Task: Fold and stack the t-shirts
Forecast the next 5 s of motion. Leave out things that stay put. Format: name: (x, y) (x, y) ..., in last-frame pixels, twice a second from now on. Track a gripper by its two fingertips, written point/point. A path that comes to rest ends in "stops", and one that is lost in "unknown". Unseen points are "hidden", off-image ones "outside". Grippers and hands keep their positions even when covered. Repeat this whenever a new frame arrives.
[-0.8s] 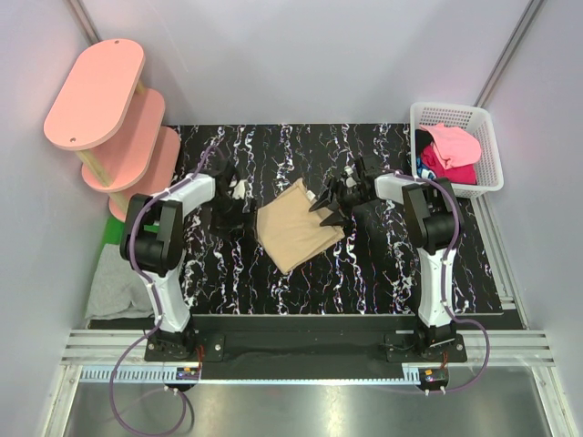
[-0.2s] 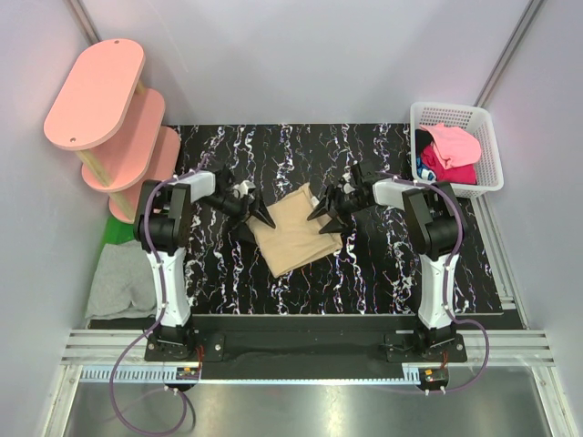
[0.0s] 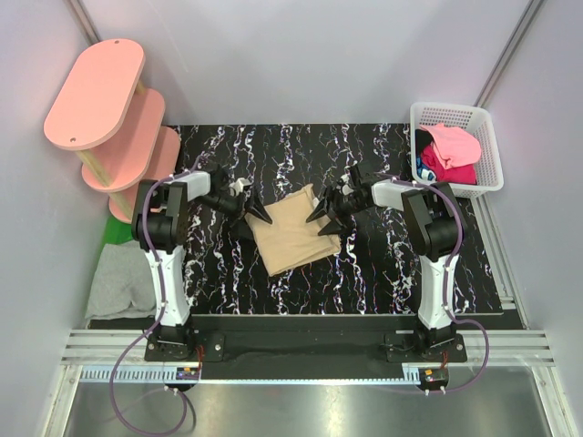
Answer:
tan folded t-shirt: (292, 231) (294, 231) (294, 233) (295, 234) (266, 228) (235, 241) (195, 243) (175, 245) (161, 249) (155, 259) (149, 269)
robot's left gripper: (256, 239)/(271, 223) (250, 245)/(263, 235) (254, 241)/(270, 231) (270, 240)/(270, 240) (244, 222)/(245, 222) (216, 231)/(218, 231) (176, 235)/(178, 235) (163, 224)/(165, 224) (141, 243)/(142, 243) (116, 273)/(117, 273) (111, 289)/(113, 288)

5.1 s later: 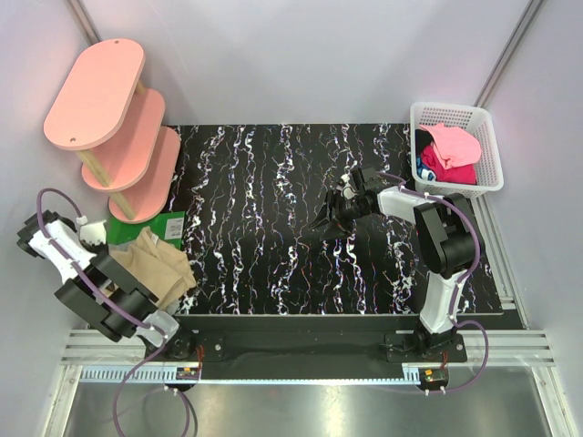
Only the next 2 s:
tan folded t-shirt: (148, 271) (136, 280) (131, 283) stops
robot's left gripper: (111, 289)/(112, 289) (93, 292)/(95, 291) (76, 299)/(111, 289) (142, 226)/(173, 238) (221, 187)/(247, 200)
robot's right gripper: (310, 228)/(320, 238) (310, 228)/(320, 238) (309, 229)/(321, 239) (321, 204)/(341, 212) (335, 205)/(360, 211)

